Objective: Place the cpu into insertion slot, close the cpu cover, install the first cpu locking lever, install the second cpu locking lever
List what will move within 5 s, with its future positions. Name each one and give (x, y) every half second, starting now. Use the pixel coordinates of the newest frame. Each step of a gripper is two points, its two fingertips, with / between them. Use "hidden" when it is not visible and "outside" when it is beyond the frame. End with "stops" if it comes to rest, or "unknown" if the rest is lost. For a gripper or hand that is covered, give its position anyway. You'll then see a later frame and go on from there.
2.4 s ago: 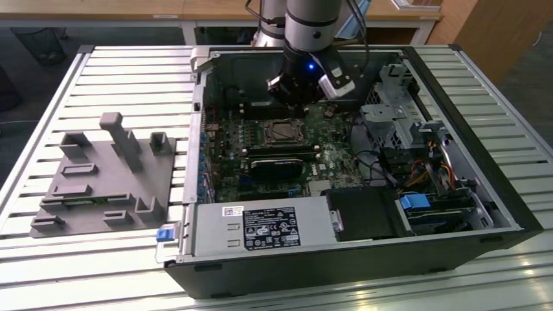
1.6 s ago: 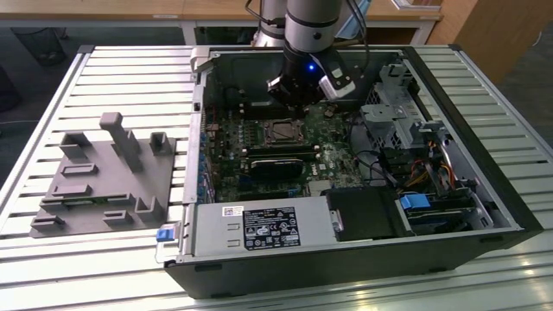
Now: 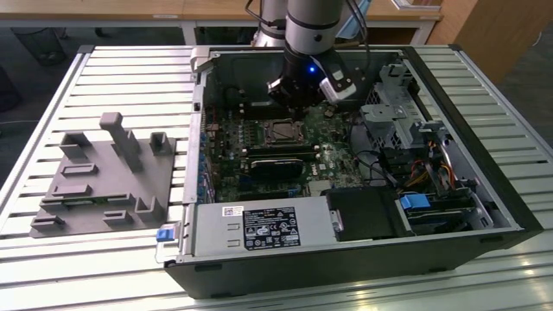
gripper: (302, 135)/(301, 135) (302, 135)/(301, 135) (302, 136)/(302, 136) (302, 137)/(302, 137) (303, 138)/(302, 138) (303, 140)/(303, 140) (304, 143)/(303, 143) (304, 145)/(303, 145) (304, 146)/(303, 146) (302, 147)/(301, 147) (300, 150)/(300, 150)

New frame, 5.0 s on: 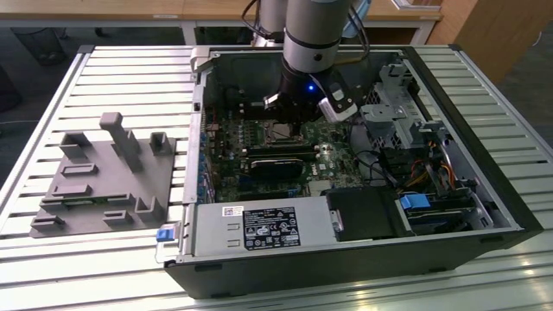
gripper: (300, 150)/(300, 150) (296, 152)/(295, 152) (292, 154)/(292, 154) (288, 155)/(287, 155) (286, 158)/(285, 158) (283, 159)/(282, 159) (280, 159)/(280, 159) (279, 162)/(279, 162) stops

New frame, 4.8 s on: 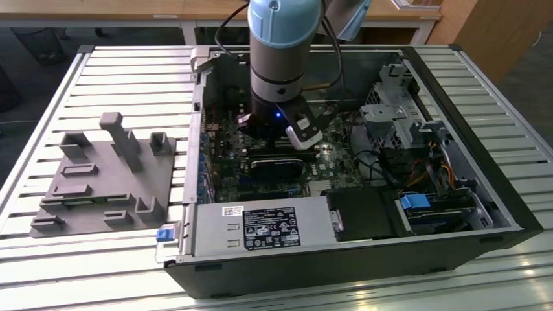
gripper: (277, 163)/(276, 163) (274, 163)/(274, 164) (273, 164)/(272, 164) (272, 164)/(272, 164) (271, 162)/(271, 163) (270, 162)/(270, 162) (269, 162)/(269, 162) (269, 161)/(269, 161) (269, 158)/(268, 158) stops

